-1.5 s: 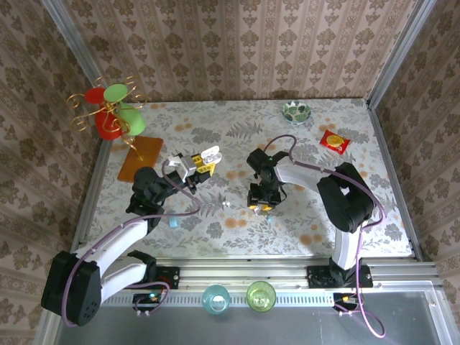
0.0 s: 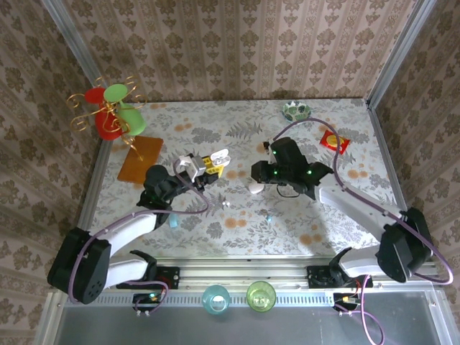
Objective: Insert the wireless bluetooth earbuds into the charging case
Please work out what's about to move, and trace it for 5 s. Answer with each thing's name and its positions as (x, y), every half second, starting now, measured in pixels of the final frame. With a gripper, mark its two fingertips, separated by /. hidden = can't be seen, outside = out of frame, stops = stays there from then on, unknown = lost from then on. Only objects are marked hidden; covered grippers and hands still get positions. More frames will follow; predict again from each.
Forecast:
robot's right gripper: (253, 171)/(256, 172) (240, 153)/(243, 153) (234, 153)/(237, 153) (232, 153)/(237, 151) (240, 145)/(249, 144) (242, 150)/(249, 150) (239, 154)/(245, 154) (234, 158)/(241, 157) (234, 158)/(241, 157) (229, 162)/(237, 160) (231, 169)/(241, 166)

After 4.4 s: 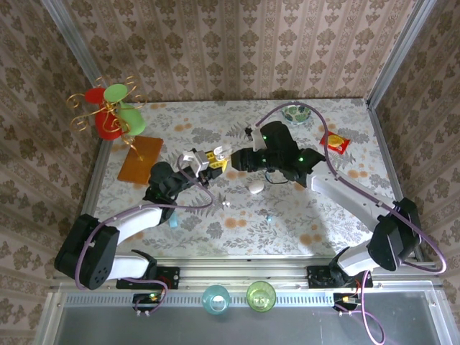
white rectangular charging case: (223, 153) (225, 154) (224, 153) (225, 155) (225, 155) (225, 156) (227, 158) (229, 162) (227, 166) (227, 169) (227, 172)
white earbud: (227, 154) (229, 155) (229, 155) (230, 156) (230, 156) hidden hidden (232, 164) hidden hidden hidden
robot's left gripper: (224, 156)/(226, 160) (225, 158)/(227, 161) (224, 156)/(227, 159) (226, 158)/(228, 162) (226, 158)/(228, 162) (226, 159)/(228, 163) (228, 161)/(230, 166) (228, 164)/(230, 168) (226, 163)/(227, 167) (225, 168)/(226, 173) (227, 173)/(228, 177)
robot's right gripper: (231, 160)/(239, 159) (230, 165)/(239, 163) (243, 163)/(251, 161) (237, 158)/(245, 156) (233, 157)/(241, 156) (228, 157)/(239, 155) (230, 145)/(244, 143) (228, 150)/(244, 150) (231, 155)/(247, 153) (240, 172)/(247, 158) (233, 182)/(234, 168)

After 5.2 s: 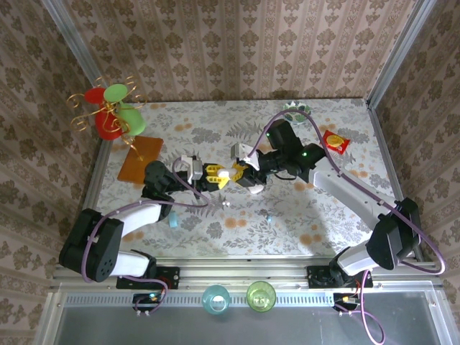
white rectangular charging case: (227, 173) (229, 170) (249, 141) (256, 149) (261, 149) (260, 148) (260, 148) (260, 148) hidden hidden hidden
white oval charging case: (256, 187) (256, 187) (256, 187) (256, 187) (256, 187) (256, 187) (256, 186) (256, 183) (250, 168) (247, 163) (244, 158)
robot's left gripper: (227, 173)/(228, 178) (221, 155)/(227, 181) (217, 164)/(228, 188) (221, 172)/(231, 196) (233, 175)/(242, 198) (245, 180)/(255, 197) (252, 182)/(257, 191) (255, 185)/(258, 191) (247, 162)/(250, 170) (246, 161)/(249, 169) (240, 155)/(246, 168)
robot's right gripper: (232, 180)/(232, 172) (237, 172)/(237, 168) (251, 147)/(254, 147) (253, 150)/(257, 152) (267, 145)/(279, 151) (277, 141)/(290, 145) (282, 142)/(295, 146) (283, 143)/(296, 148) (266, 152)/(274, 160) (249, 159)/(252, 164) (248, 153)/(249, 156)

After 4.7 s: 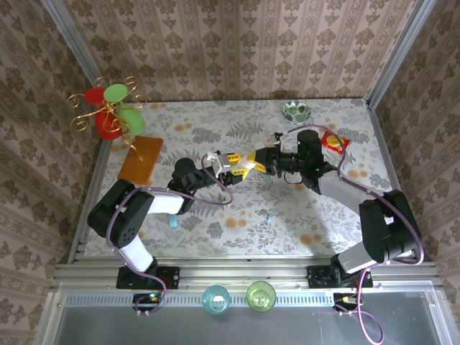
white oval charging case: (247, 163) (243, 155) (240, 151) stops
robot's left gripper: (245, 160)/(248, 169) (237, 150)/(245, 166) (236, 150)/(244, 163) (237, 149)/(244, 161) (236, 148)/(244, 160) (237, 147)/(244, 160) (237, 147)/(245, 161) (237, 147)/(244, 161) (237, 149)/(242, 157) stops
robot's right gripper: (249, 158)/(251, 162) (247, 149)/(246, 153) (243, 147)/(242, 151) stops

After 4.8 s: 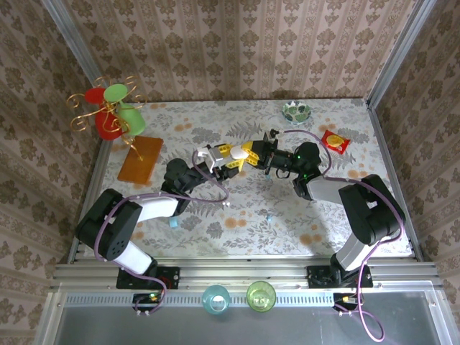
white oval charging case: (239, 152) (236, 151) (231, 161) (230, 164) (230, 165) (230, 165) (232, 165) (233, 165) stops
robot's left gripper: (237, 149)/(243, 159) (236, 150)/(240, 158) (228, 158)/(230, 166) (230, 164)/(230, 172) (231, 165)/(231, 172) (231, 165)/(231, 172) (232, 165)/(232, 173) (234, 162)/(234, 176) (235, 158)/(236, 173) stops
robot's right gripper: (242, 148)/(241, 152) (245, 143)/(243, 155) (245, 166)/(256, 153) (235, 172)/(243, 155) (238, 166)/(247, 152) (238, 158)/(244, 148) (236, 160)/(239, 154) (237, 158)/(238, 156) stops

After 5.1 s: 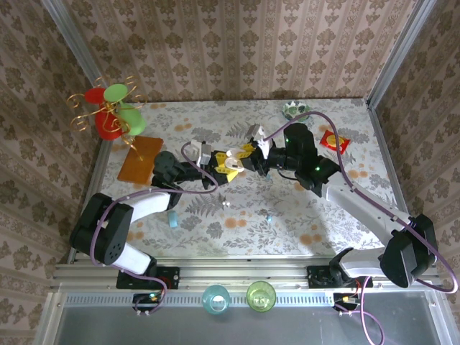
white oval charging case: (234, 161) (229, 157) (224, 153) stops
robot's left gripper: (236, 161)/(237, 170) (233, 157)/(234, 165) (224, 153)/(226, 161) stops
robot's right gripper: (237, 156)/(239, 152) (238, 162)/(247, 146) (266, 156)/(281, 148) (289, 168)/(303, 171) (285, 175)/(297, 178) (279, 176)/(290, 180) (282, 166)/(292, 170) (288, 170)/(295, 176) (286, 172)/(292, 177) (285, 175)/(290, 180) (287, 179)/(293, 184)

